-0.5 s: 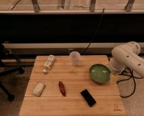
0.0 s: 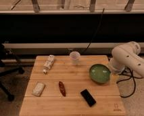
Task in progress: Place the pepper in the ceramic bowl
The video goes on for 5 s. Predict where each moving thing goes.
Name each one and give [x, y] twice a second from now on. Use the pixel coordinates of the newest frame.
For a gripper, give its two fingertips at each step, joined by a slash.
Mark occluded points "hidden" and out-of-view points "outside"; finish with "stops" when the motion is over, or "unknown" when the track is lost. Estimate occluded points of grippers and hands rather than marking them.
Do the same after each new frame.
robot's right gripper: [111, 84]/[107, 68] [111, 84]/[107, 68] [111, 84]/[107, 68] [107, 83]/[103, 67] [105, 83]/[100, 67] [103, 82]/[98, 67] [99, 82]/[92, 67] [93, 83]/[85, 68] [88, 83]/[79, 69] [85, 83]/[74, 70] [82, 83]/[70, 72]

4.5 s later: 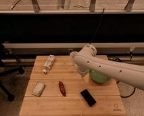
robot's right gripper: [85, 83]/[74, 70] [82, 83]/[70, 72] [80, 83]/[66, 74] [78, 83]/[63, 77] [77, 83]/[62, 78] [76, 84]/[61, 80] [75, 85]/[60, 82] [74, 85]/[59, 83] [74, 85]/[59, 83] [73, 85]/[59, 84] [73, 85]/[58, 84]

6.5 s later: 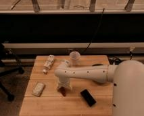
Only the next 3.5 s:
red pepper: [62, 89] [65, 86] [68, 83] [71, 80] [73, 78] [76, 75] [79, 72] [82, 70]
robot's right gripper: [70, 91]/[58, 91] [65, 91]/[62, 92] [66, 88]/[65, 88] [67, 84]/[66, 84] [70, 80]/[69, 80] [72, 77]/[71, 77] [77, 74]/[76, 74] [82, 72]/[81, 71]

